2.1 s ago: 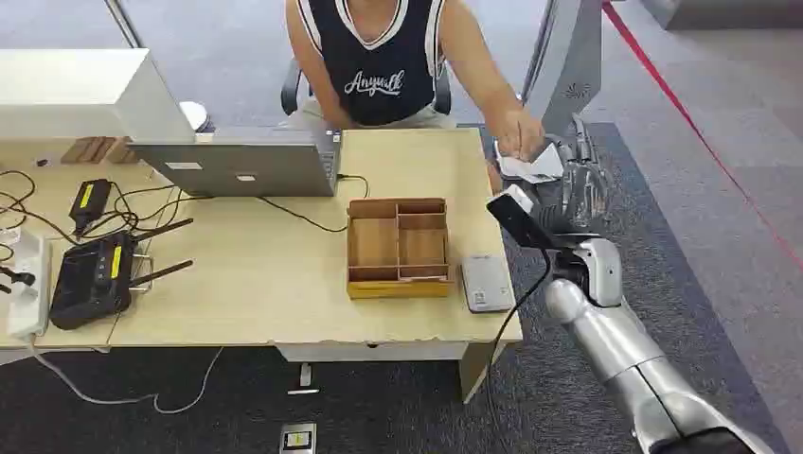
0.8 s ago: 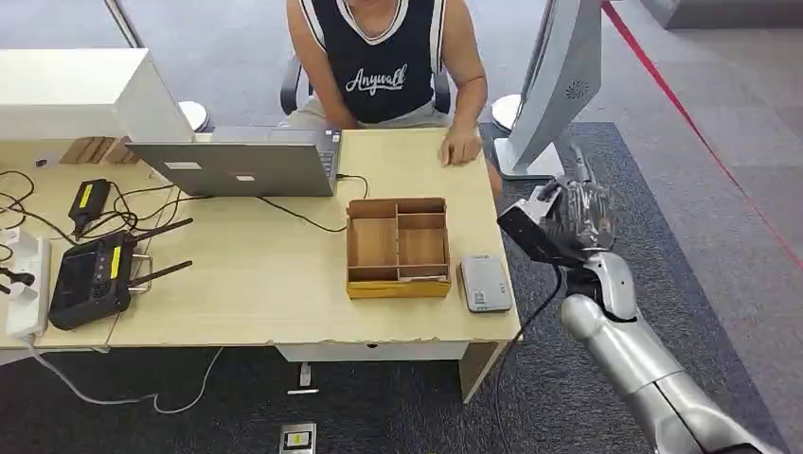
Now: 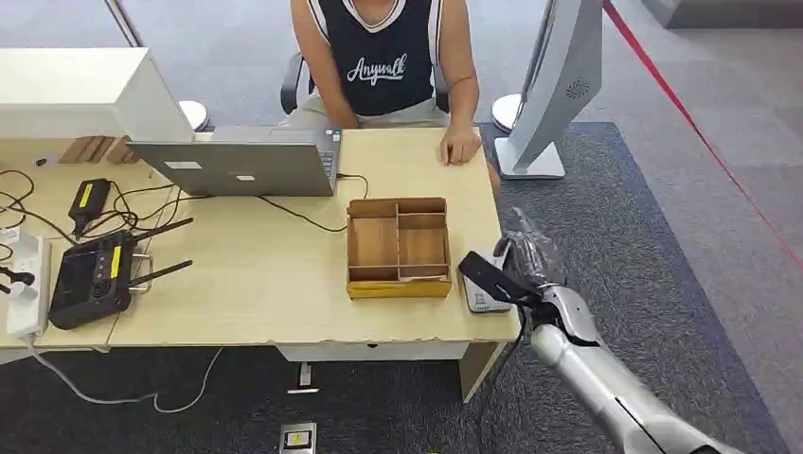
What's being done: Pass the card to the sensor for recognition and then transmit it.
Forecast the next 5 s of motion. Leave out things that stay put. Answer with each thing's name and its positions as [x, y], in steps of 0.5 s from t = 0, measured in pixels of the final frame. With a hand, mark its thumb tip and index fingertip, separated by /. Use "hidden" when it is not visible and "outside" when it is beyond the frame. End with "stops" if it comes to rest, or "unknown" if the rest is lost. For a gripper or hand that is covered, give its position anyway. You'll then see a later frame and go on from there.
white card: [498, 262] [487, 268] [483, 271] [493, 241] [502, 210] [492, 178] [456, 151] [438, 144] [440, 146] [448, 147] [446, 151]
robot hand: [498, 262]/[496, 252] [489, 271]/[486, 262] [487, 275]/[483, 266] [495, 245]/[491, 235] [503, 216]/[499, 205] [495, 183]/[491, 172] [464, 156]/[460, 145] [443, 155]/[446, 121] [431, 167]/[444, 105] [413, 209]/[429, 146] [398, 272]/[412, 198]
human hand on the right: [442, 152]/[445, 164] [442, 152]/[445, 164] [442, 152]/[445, 164] [444, 133]/[450, 139] [446, 114]/[454, 114] [448, 119]/[459, 117] [442, 140]/[455, 143] [432, 138]/[444, 143] [437, 138]/[448, 145] [445, 137]/[457, 148] [446, 140]/[458, 151]

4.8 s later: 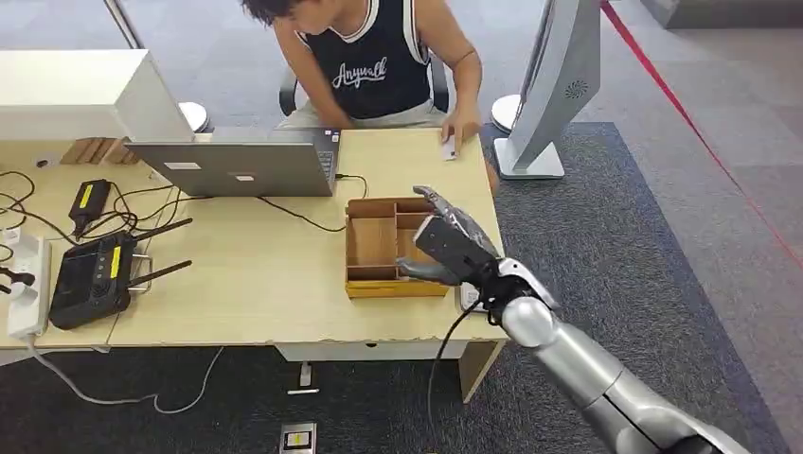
brown patterned card: [423, 277] [423, 277] [423, 277] [423, 277] [423, 277] [423, 277] [423, 277] [423, 277] [423, 275] [424, 270] [428, 260]
robot hand: [397, 262]/[415, 189] [400, 287]/[406, 211] [408, 293]/[406, 219] [415, 300]/[405, 228] [422, 301]/[412, 232] [428, 301]/[419, 233] [429, 301]/[421, 234] [427, 302]/[420, 237] [425, 299]/[420, 243] [422, 289]/[421, 252] [423, 273]/[425, 253]

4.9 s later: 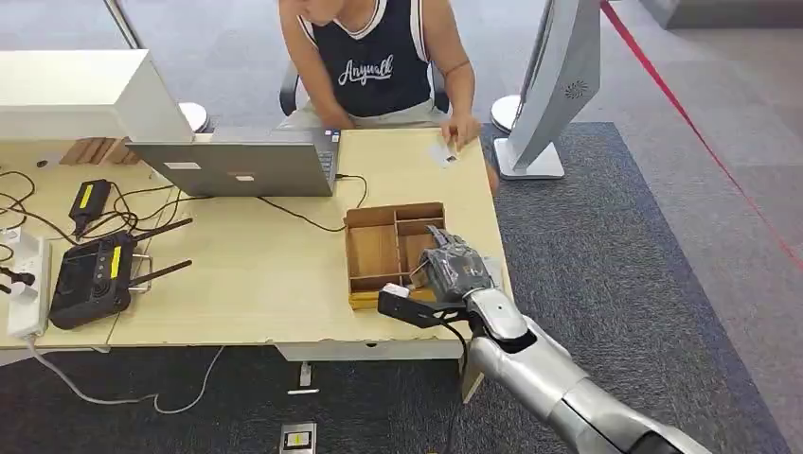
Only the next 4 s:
brown patterned card: [424, 266] [442, 235] [453, 203] [442, 171] [426, 152] [409, 133] [400, 183] [403, 161] [442, 158]
robot hand: [419, 281]/[422, 260] [440, 243]/[438, 225] [456, 204]/[450, 191] [447, 172]/[440, 156] [425, 158]/[427, 118] [403, 144]/[413, 80] [504, 123]/[548, 35] [723, 211]/[779, 135] [720, 319]/[768, 267]
human hand on the right: [445, 140]/[457, 152] [448, 136]/[459, 139] [447, 136]/[457, 134] [429, 153]/[441, 158] [416, 143]/[428, 146] [403, 133]/[414, 134] [409, 192]/[415, 204] [406, 174]/[415, 187] [434, 157]/[438, 169]
human hand on the left: outside outside outside outside outside outside outside [359, 125]/[349, 132] [312, 113]/[297, 130]

